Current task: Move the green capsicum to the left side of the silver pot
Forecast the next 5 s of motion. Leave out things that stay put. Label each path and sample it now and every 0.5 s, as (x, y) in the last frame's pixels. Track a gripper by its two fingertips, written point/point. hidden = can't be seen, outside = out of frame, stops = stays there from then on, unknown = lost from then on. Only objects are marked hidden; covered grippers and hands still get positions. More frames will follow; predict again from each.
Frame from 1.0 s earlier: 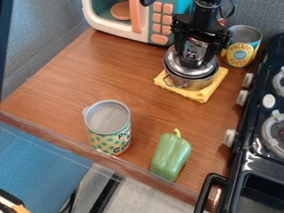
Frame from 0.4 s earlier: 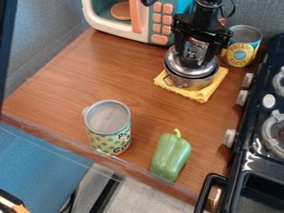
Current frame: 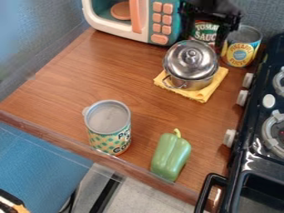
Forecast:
green capsicum: (171, 156) (171, 156) (171, 156) (155, 149) (129, 138) (128, 137) (131, 138) (130, 125) (137, 78) (128, 56) (125, 61)
green dotted can: (108, 128) (108, 128) (108, 128) (105, 126) (88, 121) (83, 118) stops
black robot gripper: (184, 43)/(218, 52) (186, 51)/(220, 63) (162, 102)/(195, 120) (145, 129)/(175, 146) (120, 121)/(147, 135) (126, 120)/(150, 130) (140, 125)/(153, 130) (145, 116)/(152, 119) (150, 68)/(157, 71) (137, 46)/(143, 49) (133, 53)/(143, 57)

